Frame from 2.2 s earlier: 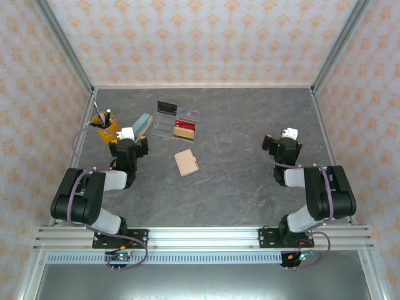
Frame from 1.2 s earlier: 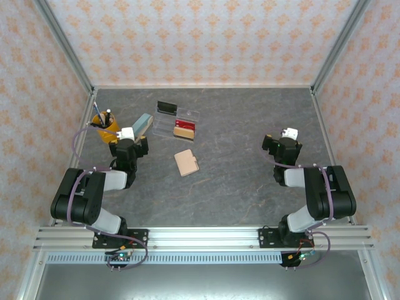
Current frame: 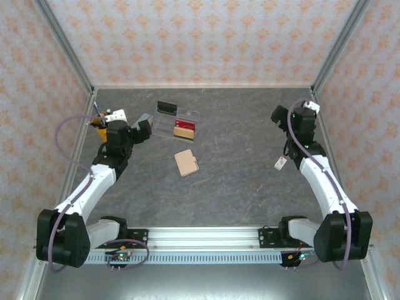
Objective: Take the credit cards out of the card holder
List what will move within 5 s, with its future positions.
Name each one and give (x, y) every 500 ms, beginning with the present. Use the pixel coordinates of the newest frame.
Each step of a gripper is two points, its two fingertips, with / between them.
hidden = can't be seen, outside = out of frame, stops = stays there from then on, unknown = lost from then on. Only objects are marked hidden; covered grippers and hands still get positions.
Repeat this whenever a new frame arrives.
beige card holder: (186, 163) (186, 163) (186, 163) (186, 163) (186, 163) (193, 155) (202, 149) (218, 149) (231, 150) (226, 153) (221, 156)
robot's left gripper: (122, 129)/(143, 122) (143, 150)/(164, 144) (162, 162)/(174, 157) (173, 162)/(179, 160) (174, 163)/(177, 162) (174, 163)/(176, 162) (159, 149)/(174, 142) (144, 148)/(163, 137) (143, 151)/(162, 140) stops
robot's right gripper: (281, 110)/(302, 122) (245, 129)/(265, 137) (222, 136)/(242, 142) (201, 146)/(213, 150) (191, 154)/(200, 158) (187, 158)/(189, 159) (209, 140)/(210, 140) (244, 140)/(245, 140) (229, 146)/(233, 145) (222, 142)/(235, 143) (218, 144)/(231, 148)

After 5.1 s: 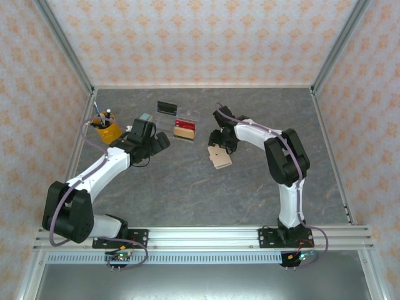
beige card holder: (219, 156) (208, 167) (207, 169) (206, 170) (204, 171) (204, 172) (205, 174) (206, 176) (207, 175) (209, 172) (209, 172)
robot's left gripper: (145, 153)/(164, 142) (146, 154)/(164, 144) (171, 150)/(185, 145) (194, 150)/(202, 148) (196, 157)/(202, 156) (195, 168)/(201, 167) (196, 172)/(202, 171) (197, 175)/(204, 173) (199, 174)/(202, 171) (202, 169)/(202, 168) (201, 168)/(202, 168)
robot's right gripper: (213, 144)/(226, 147) (192, 158)/(204, 157) (217, 163)/(222, 164) (216, 179)/(216, 179) (222, 172)/(223, 172) (217, 164)/(219, 165) (216, 162)/(224, 163) (210, 173)/(218, 174) (210, 173)/(217, 174) (213, 169)/(224, 170) (208, 169)/(219, 169)

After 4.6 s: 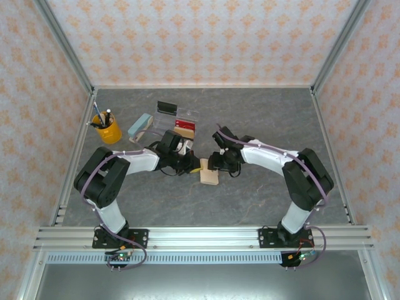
beige card holder: (209, 172) (209, 172) (207, 171) (203, 172) (199, 170) (194, 168) (192, 165) (200, 160) (202, 160) stops
robot's left gripper: (202, 168)/(202, 168) (201, 168)/(202, 168) (199, 169)/(200, 168) (191, 169)/(200, 164) (178, 162)/(196, 154) (169, 157)/(188, 147) (160, 155)/(179, 144) (176, 155)/(189, 149) (186, 157)/(196, 152) (189, 160)/(197, 156) (189, 160)/(197, 156)
robot's right gripper: (212, 168)/(223, 169) (209, 169)/(219, 169) (217, 169)/(224, 169) (220, 170)/(227, 170) (217, 168)/(217, 168) (203, 159)/(203, 159) (201, 154)/(201, 154) (224, 153)/(224, 153) (226, 157)/(226, 157) stops

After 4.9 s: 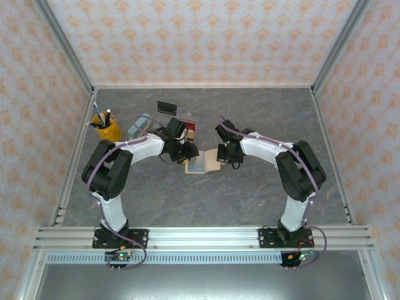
robot's left gripper: (190, 160)/(197, 156) (188, 159)/(197, 155) (189, 159)/(198, 155) (191, 159)/(200, 155) (195, 159)/(203, 156) (199, 160)/(207, 156) (203, 159)/(210, 155) (205, 160)/(210, 157) (205, 159)/(209, 157) (203, 157)/(206, 156) (204, 157)/(207, 155)
robot's right gripper: (225, 160)/(225, 160) (225, 160)/(225, 160) (225, 160)/(225, 160) (225, 160)/(225, 160) (225, 161)/(225, 161) (224, 162)/(225, 162) (224, 157)/(228, 158) (218, 156)/(226, 158) (210, 163)/(217, 164) (208, 162)/(215, 164) (209, 165)/(215, 167)

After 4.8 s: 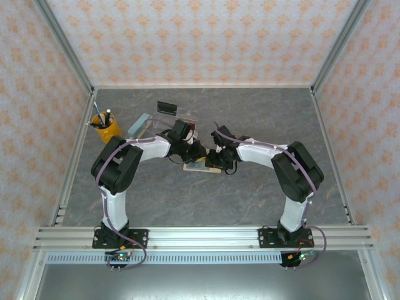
robot's left gripper: (205, 158)/(207, 157) (196, 151)/(201, 149) (196, 158)/(202, 155) (202, 158)/(207, 154) (213, 158)/(218, 155) (214, 157)/(217, 155) (213, 160)/(213, 160) (194, 151)/(201, 148) (187, 159)/(196, 156) (189, 159)/(194, 157) (193, 156)/(197, 155)
robot's right gripper: (208, 165)/(215, 167) (209, 165)/(215, 166) (210, 166)/(215, 167) (212, 165)/(217, 166) (224, 152)/(231, 154) (219, 155)/(224, 157) (216, 159)/(218, 160) stops

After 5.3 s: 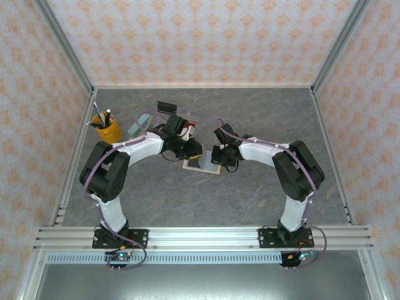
robot's left gripper: (199, 155)/(203, 154) (208, 159)/(212, 157) (200, 157)/(205, 155) (202, 159)/(206, 157) (203, 158)/(206, 156) (203, 158)/(204, 157) (198, 156)/(199, 156) (197, 156)/(197, 156) (196, 158)/(199, 156) (198, 157)/(198, 157) (179, 146)/(179, 146)
robot's right gripper: (214, 161)/(217, 162) (220, 155)/(224, 157) (214, 155)/(220, 157) (213, 158)/(217, 159) (213, 158)/(217, 159) (213, 158)/(217, 159) (213, 158)/(217, 159) (209, 157)/(214, 158) (206, 158)/(209, 159) (206, 158)/(209, 159) (208, 141)/(219, 144)

